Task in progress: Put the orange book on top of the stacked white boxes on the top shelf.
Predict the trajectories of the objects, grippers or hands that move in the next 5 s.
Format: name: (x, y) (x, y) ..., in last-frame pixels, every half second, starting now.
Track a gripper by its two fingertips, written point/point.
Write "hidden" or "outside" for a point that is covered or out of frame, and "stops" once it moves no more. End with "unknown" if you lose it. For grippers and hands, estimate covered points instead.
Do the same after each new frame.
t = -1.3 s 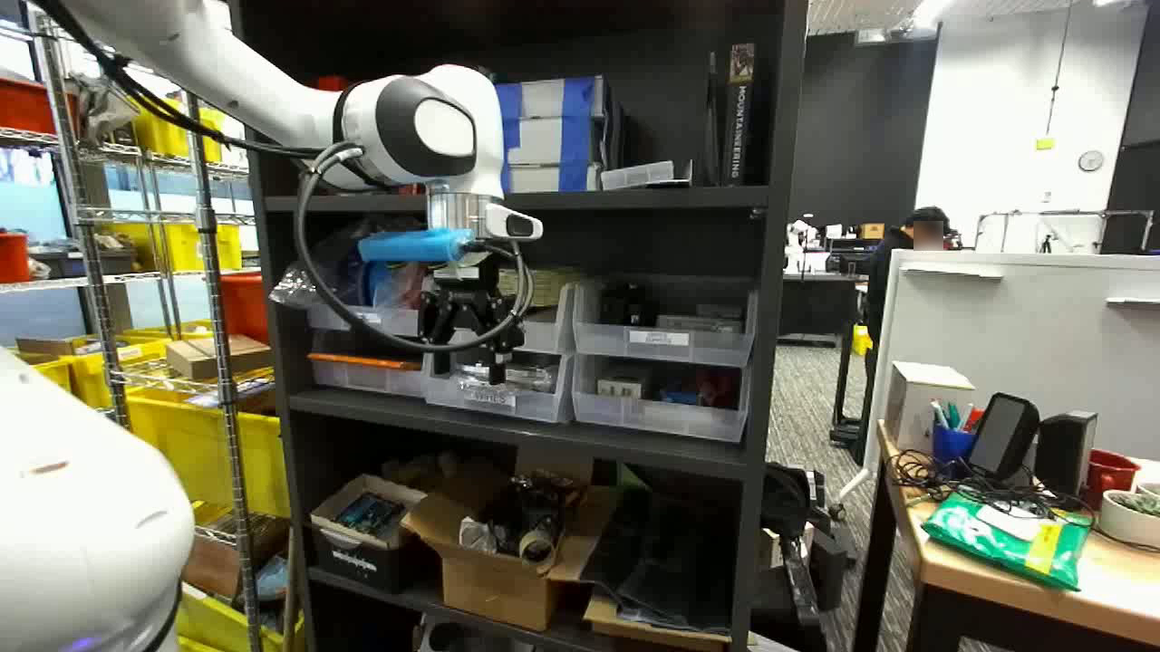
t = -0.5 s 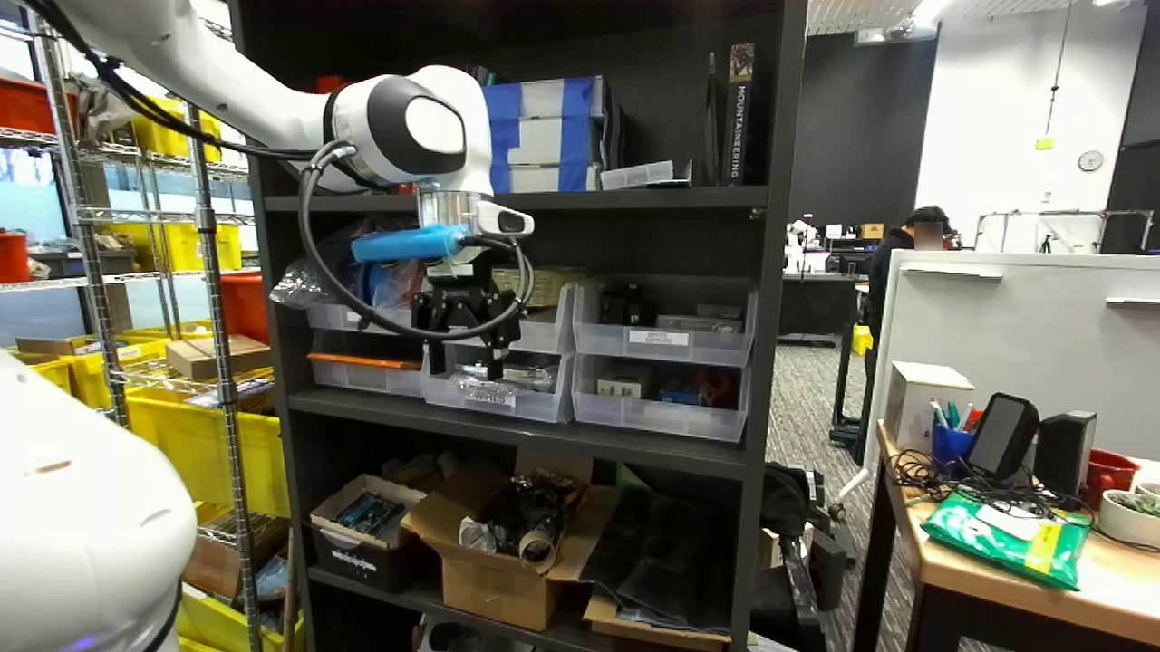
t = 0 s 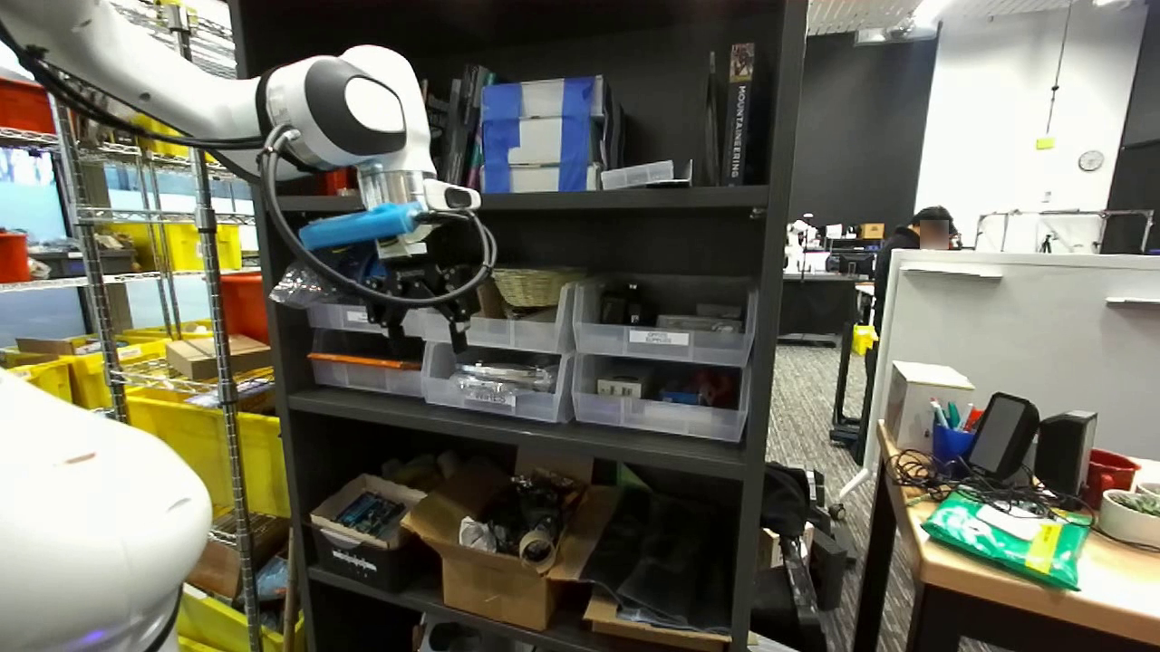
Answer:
gripper: (460, 352)/(404, 356) (426, 302)/(371, 303) (401, 274)/(346, 268) (402, 265)/(346, 260) (365, 194)/(306, 193) (360, 119)/(302, 119) (349, 125)/(292, 124) (355, 105)/(301, 112) (364, 101)/(314, 111) (382, 102)/(333, 112) (395, 125)/(349, 133)

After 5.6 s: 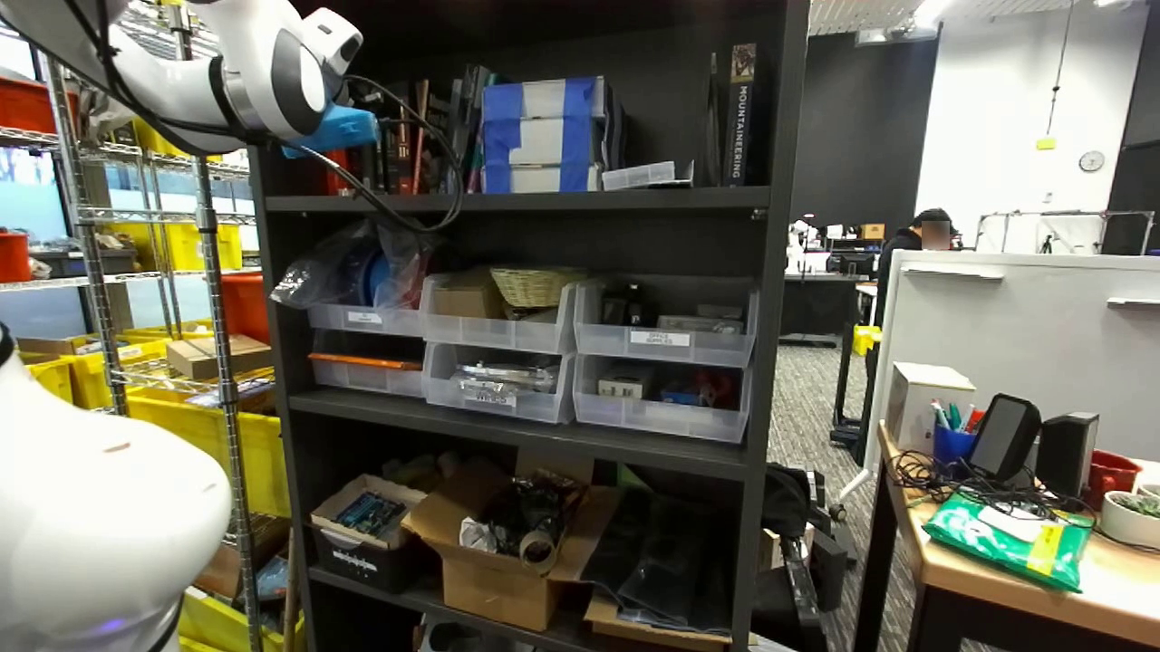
orange book: (420, 138) (420, 138) (420, 138) (421, 138) (422, 138) (420, 138) (415, 139) (409, 139) (398, 137) (393, 136) (388, 135)
gripper: (396, 130)/(349, 139) (398, 136)/(352, 150) (411, 137)/(366, 154) (399, 140)/(354, 155) (434, 136)/(390, 149) (441, 143)/(407, 149) (425, 146)/(416, 147) (422, 146)/(416, 147) (385, 141)/(378, 143) (366, 136)/(359, 137) (367, 124)/(360, 126)

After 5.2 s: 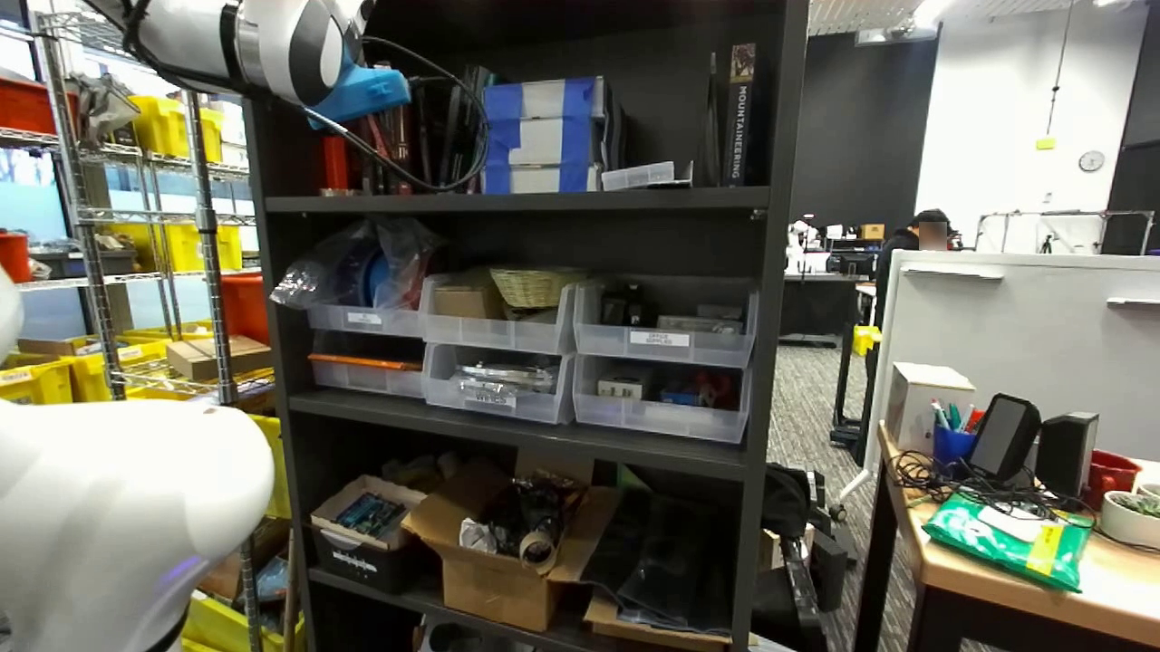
orange book: (386, 134) (399, 127) (399, 107) (394, 91) (430, 70) (454, 43) (474, 23) (495, 29) (511, 44) (523, 41) (533, 46)
gripper: (375, 111)/(368, 113) (396, 95)/(388, 98) (386, 70)/(379, 75) (381, 58)/(375, 65) (416, 38)/(412, 46) outside/(416, 1) outside outside/(467, 5) (483, 17)/(481, 26) (495, 6)/(494, 15) (504, 15)/(503, 24)

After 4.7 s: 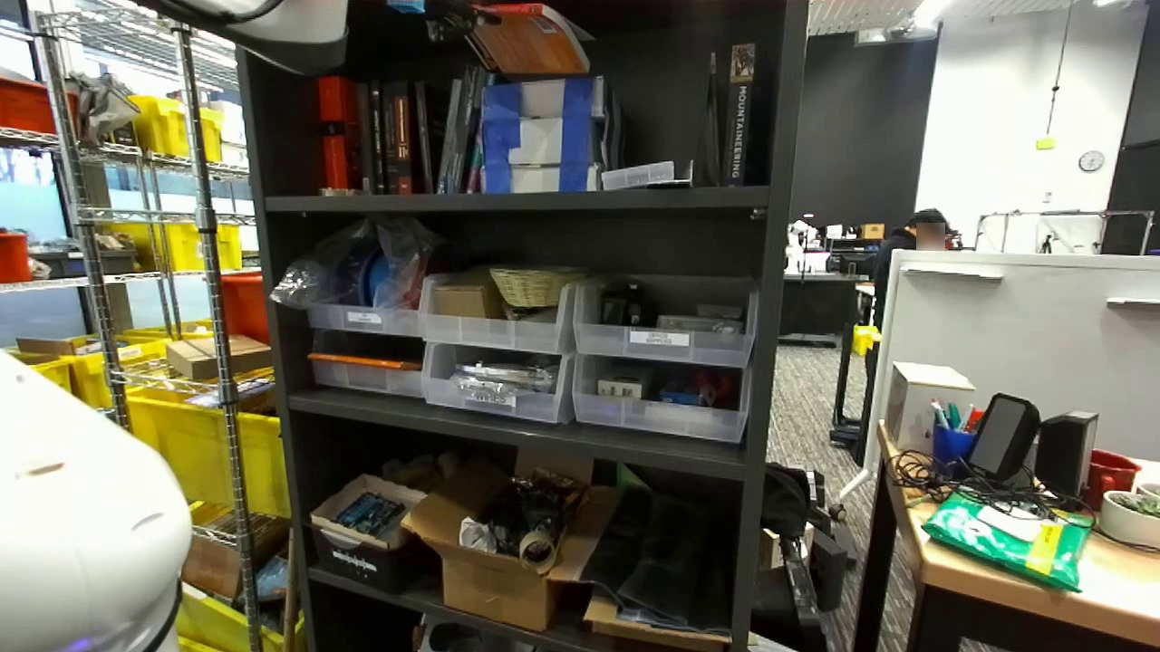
orange book: (529, 42) (537, 49) (546, 53) (553, 57) (549, 74) (545, 76) stops
gripper: (500, 8)/(499, 18) (508, 17)/(506, 27) (519, 19)/(517, 28) (531, 27)/(530, 35) (537, 60)/(534, 70) (538, 43)/(527, 79) (521, 22)/(501, 74) (490, 8)/(465, 59) (403, 3)/(358, 38) (359, 61)/(297, 74) (399, 188)/(339, 195)

